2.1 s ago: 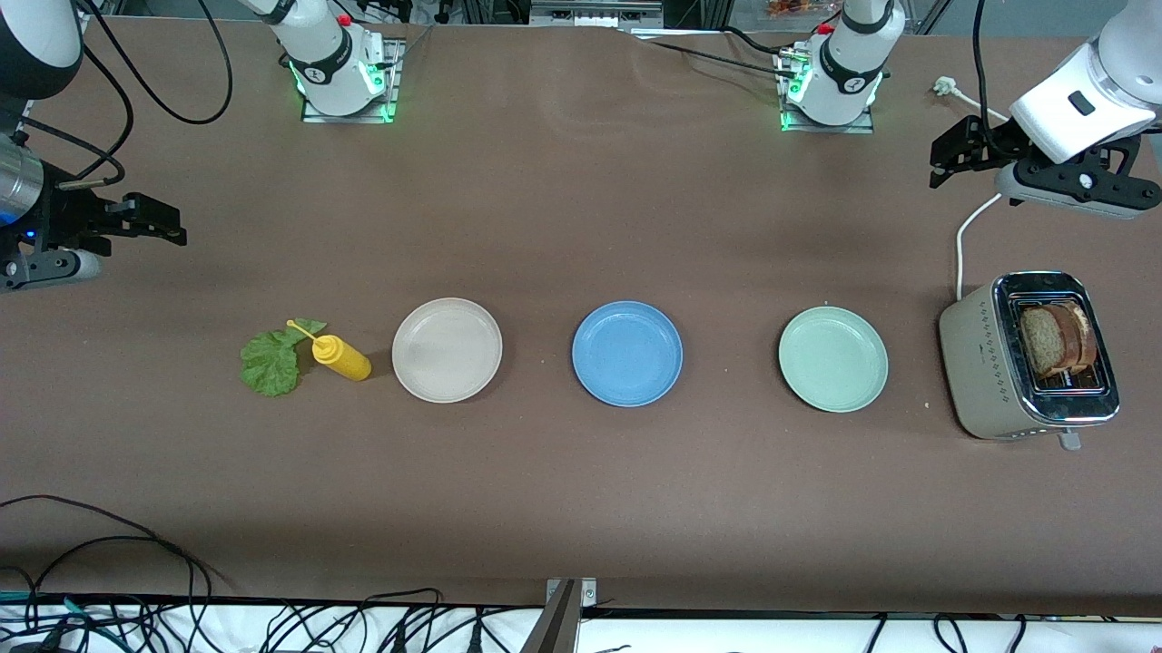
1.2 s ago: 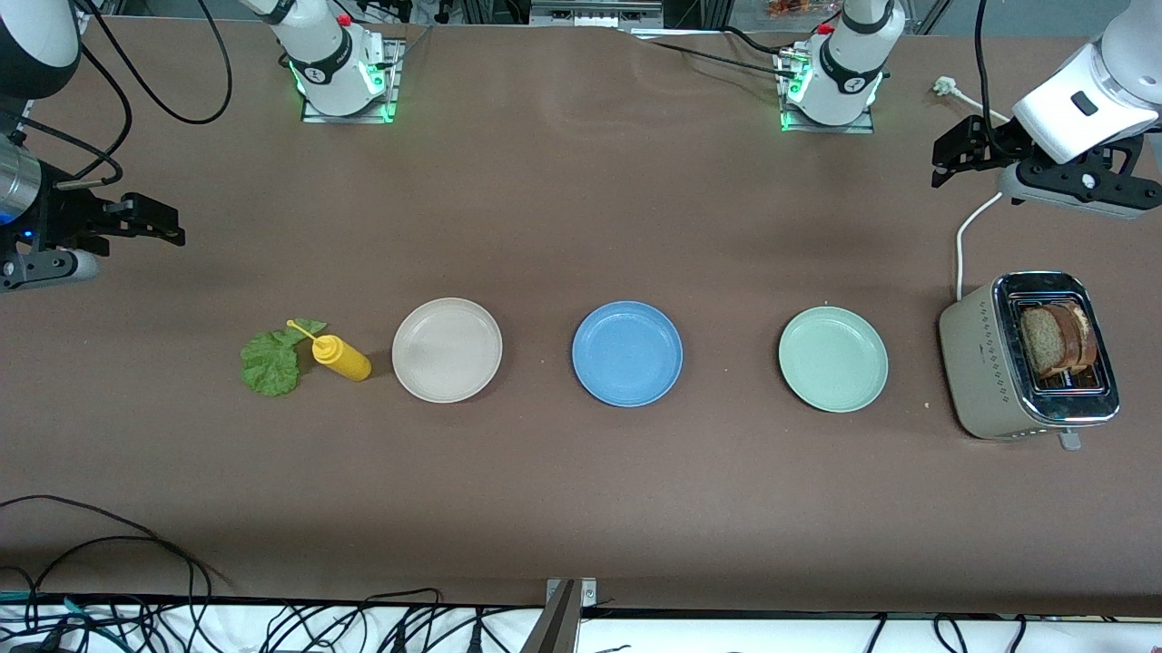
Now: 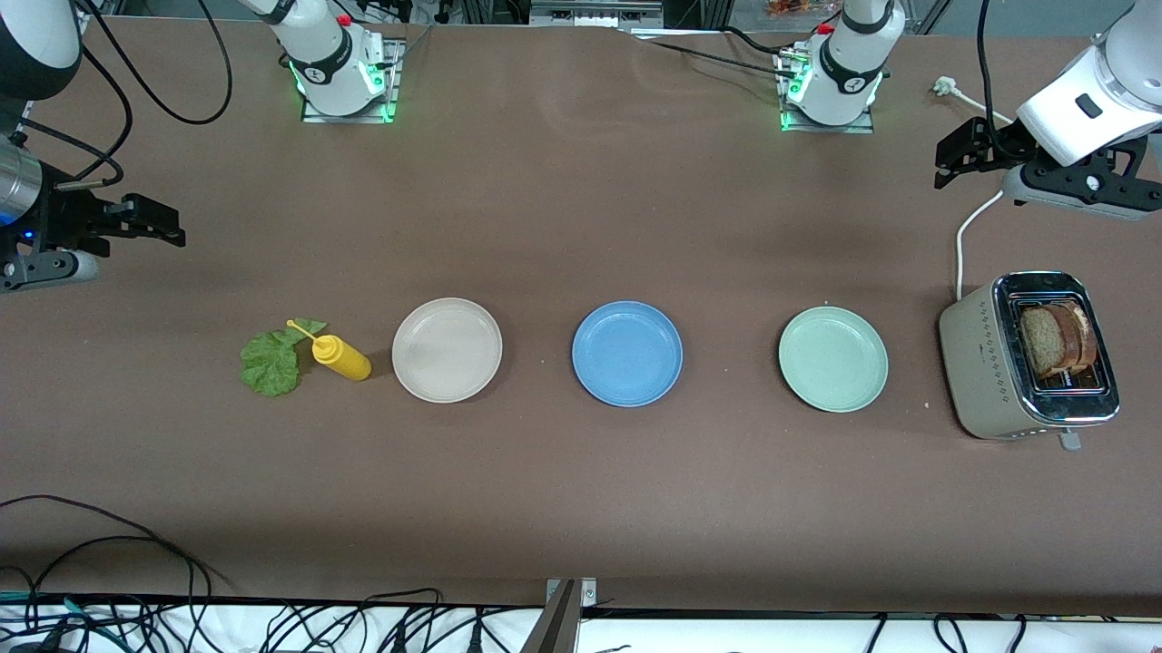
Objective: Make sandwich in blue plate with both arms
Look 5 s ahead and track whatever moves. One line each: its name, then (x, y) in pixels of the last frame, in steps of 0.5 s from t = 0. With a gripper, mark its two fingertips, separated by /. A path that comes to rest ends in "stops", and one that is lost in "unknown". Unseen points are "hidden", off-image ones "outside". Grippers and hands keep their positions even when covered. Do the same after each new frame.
robot's left gripper: (939, 182)/(1013, 197) (939, 182)/(1013, 197) (939, 182)/(1013, 198) (939, 182)/(1013, 198) (939, 182)/(1013, 198) (940, 182)/(1013, 198) (939, 183)/(1012, 199) (935, 189)/(1007, 204) (936, 189)/(1008, 204) (948, 201)/(1020, 214) (991, 250)/(1062, 257)

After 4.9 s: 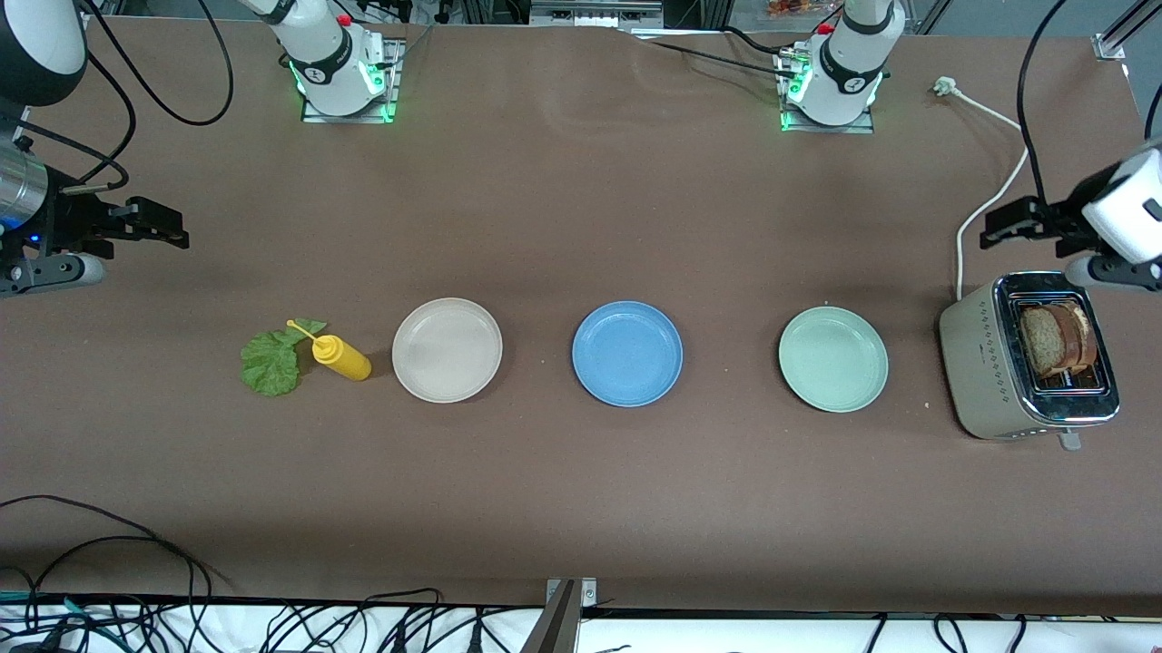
bread slice: (1048, 341) (1048, 341) (1048, 341) (1048, 341) (1048, 341) (1048, 341) (1048, 341) (1048, 339) (1055, 328) (1073, 307) (1041, 291)
robot's left gripper: (986, 243)/(1056, 251) (1046, 288)/(1119, 298) (1065, 321)/(1133, 330) (1031, 351)/(1090, 359) (1025, 346)/(1081, 349) (1015, 346)/(1065, 348) (1021, 338)/(1039, 337) (1030, 335)/(1035, 335) (1055, 322)/(1061, 322) (1099, 286)/(1106, 286) (1075, 283)/(1082, 283)

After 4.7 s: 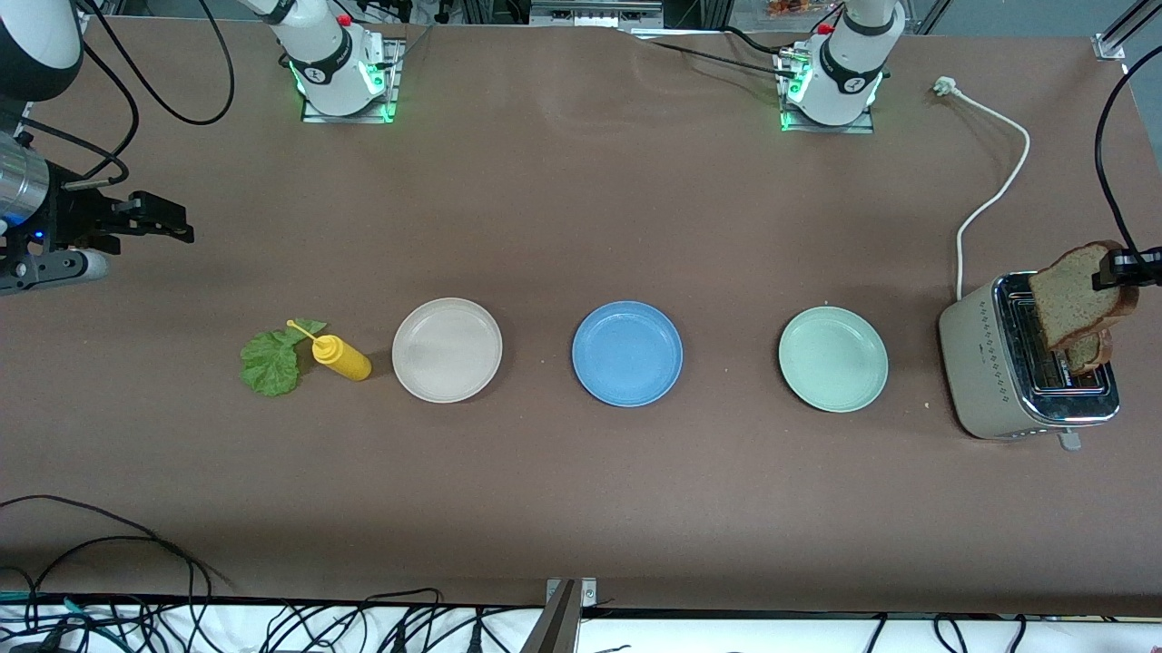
bread slice: (1082, 296) (1001, 287) (878, 278) (730, 298) (643, 331) (621, 348) (625, 350) stops
robot's left gripper: (1095, 281)/(1102, 282) (1032, 275)/(1039, 276) (901, 266)/(906, 268) (738, 291)/(742, 293) (636, 331)/(640, 333) (633, 343)/(636, 345) (635, 343)/(641, 347) (661, 355)/(687, 371) (710, 357)/(744, 381) (783, 351)/(829, 377) (876, 347)/(934, 372)
robot's right gripper: (120, 247)/(187, 236) (119, 247)/(187, 236) (120, 247)/(187, 236) (120, 247)/(188, 237) (121, 248)/(188, 237) (126, 268)/(192, 256) (127, 322)/(190, 311) (140, 337)/(202, 326) (162, 349)/(220, 338) (206, 359)/(257, 351) (231, 358)/(279, 350)

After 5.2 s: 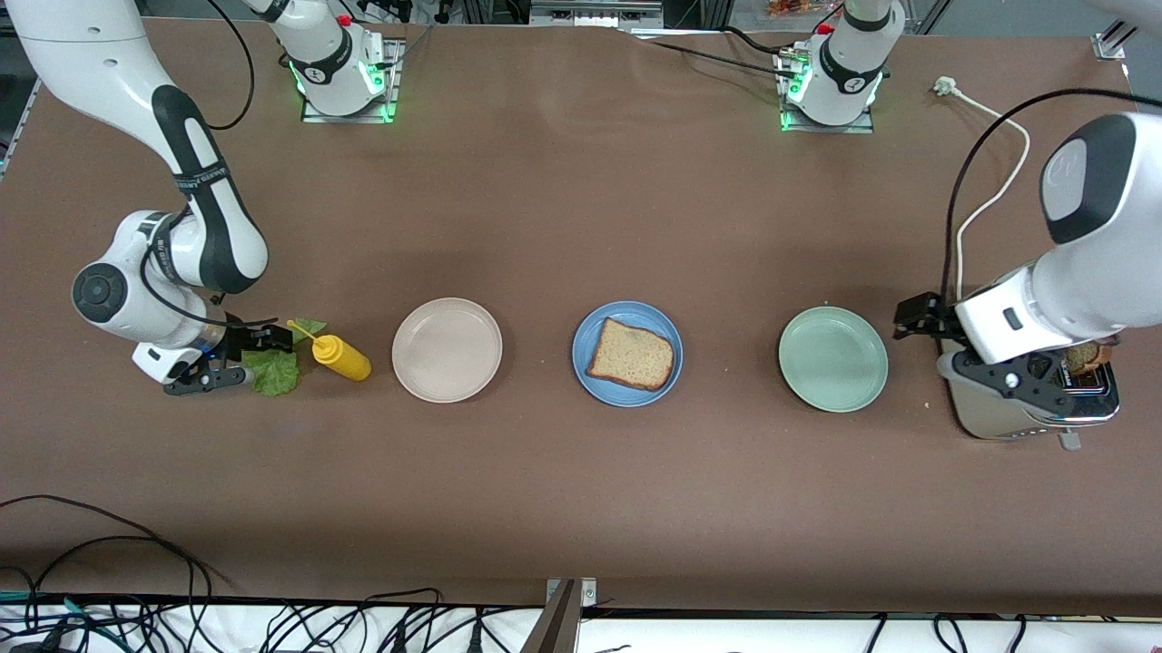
green lettuce leaf: (274, 361) (277, 360) (273, 357) (271, 354) (262, 338) (250, 314) (316, 301) (423, 294) (524, 295) (599, 320) (619, 332)
robot's left gripper: (903, 332)/(966, 357) (978, 307)/(1054, 329) (1022, 279)/(1098, 295) (1018, 267)/(1095, 284) stops
robot's right gripper: (238, 356)/(285, 348) (248, 351)/(292, 343) (257, 353)/(279, 348) (266, 353)/(273, 351) (253, 337)/(257, 336) (239, 312)/(243, 310) (315, 296)/(319, 295) (418, 294)/(422, 294) (517, 293)/(521, 295) (595, 324)/(599, 326) (623, 330)/(627, 332)

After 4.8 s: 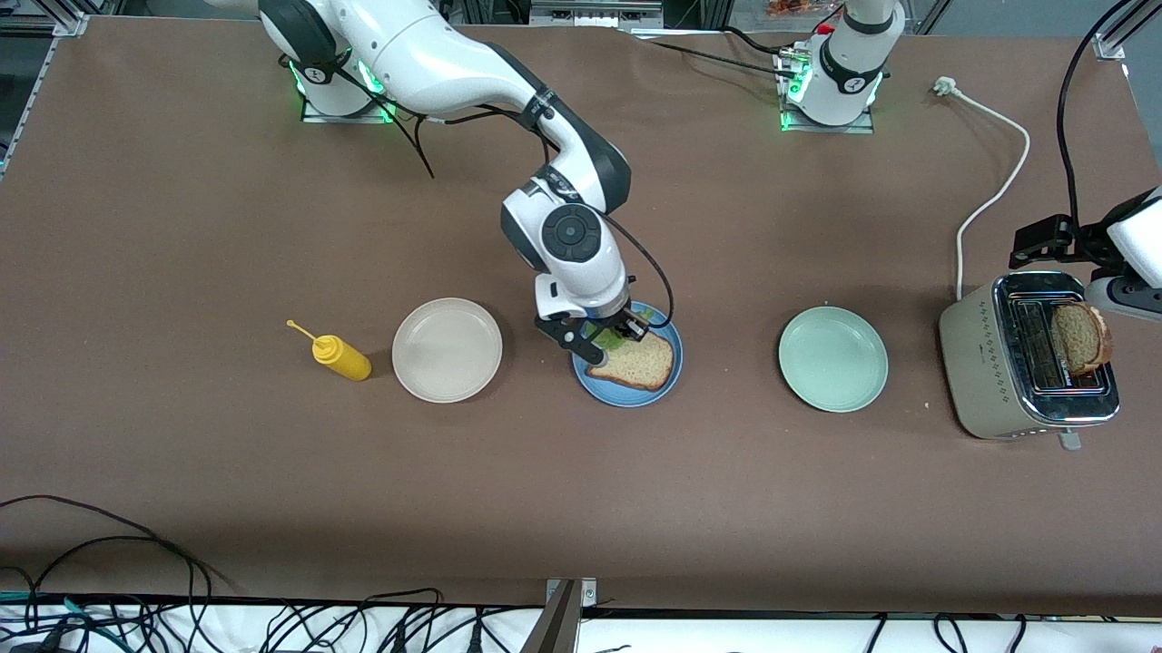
robot's left gripper: (1014, 261)/(1090, 278) (1015, 261)/(1090, 278) (1015, 260)/(1090, 276) (1014, 257)/(1089, 274) (1015, 256)/(1089, 272) (1015, 254)/(1089, 270) (1022, 254)/(1096, 269) (1048, 261)/(1122, 273) (1071, 290)/(1146, 298) (1091, 306)/(1160, 315) (1084, 331)/(1152, 339)
robot's right gripper: (616, 331)/(620, 333) (625, 334)/(628, 337) (609, 334)/(631, 347) (591, 323)/(631, 347) (562, 320)/(609, 344) (498, 343)/(555, 353) (401, 352)/(461, 347) (315, 336)/(372, 314) (258, 336)/(299, 293) (249, 343)/(268, 291) (272, 355)/(278, 303)

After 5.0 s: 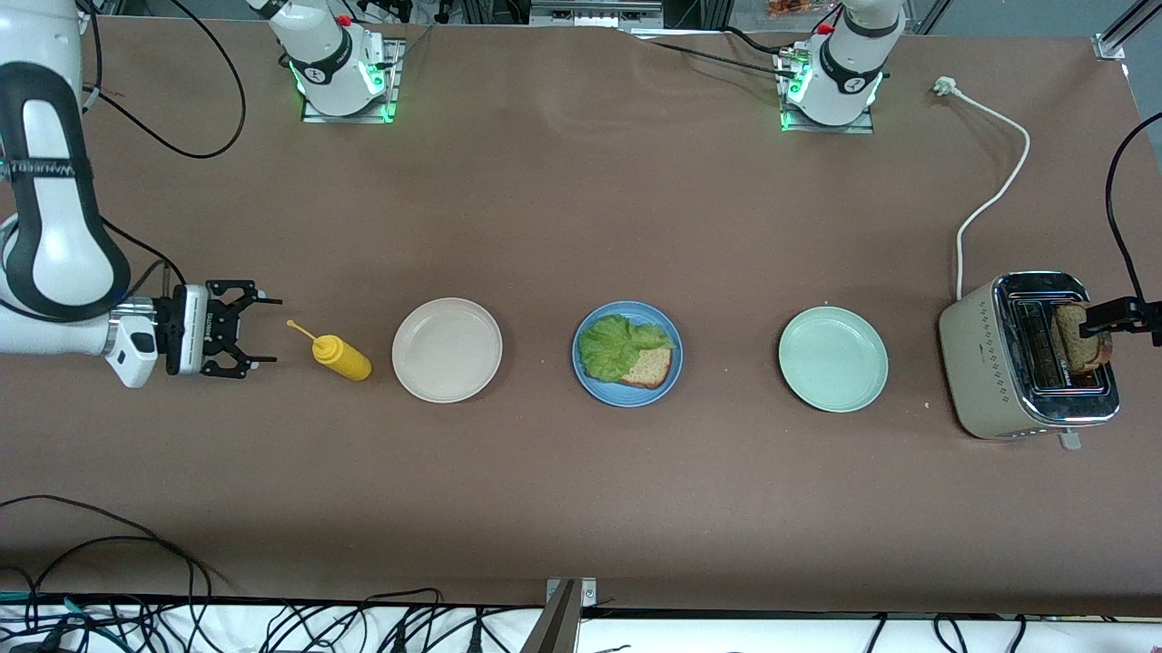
bread slice: (1077, 337) (1077, 337) (1077, 337) (1074, 337) (1075, 336) (1082, 334) (1093, 329) (1095, 328) (1102, 325) (1111, 315) (1120, 305)
yellow mustard bottle: (338, 355) (338, 355) (338, 355) (338, 355) (338, 355) (339, 357) (346, 368) (362, 372) (407, 365) (450, 338) (494, 311)
robot's left gripper: (1084, 331)/(1153, 338) (1095, 339)/(1160, 343) (1074, 346)/(1128, 347) (1063, 341)/(1086, 341) (1071, 339)/(1079, 339) (1090, 334)/(1097, 334) (1112, 323)/(1119, 323) (1112, 322)/(1119, 322) (1118, 319)/(1125, 319) (1141, 298)/(1148, 298) (1147, 292)/(1155, 293)
robot's right gripper: (273, 356)/(279, 303) (296, 365)/(297, 315) (320, 374)/(323, 327) (328, 378)/(332, 333) (345, 388)/(350, 342) (357, 388)/(362, 351) (365, 384)/(367, 372) (371, 378)/(373, 367) (385, 358)/(389, 348) (437, 315)/(443, 306) (467, 289)/(473, 281)

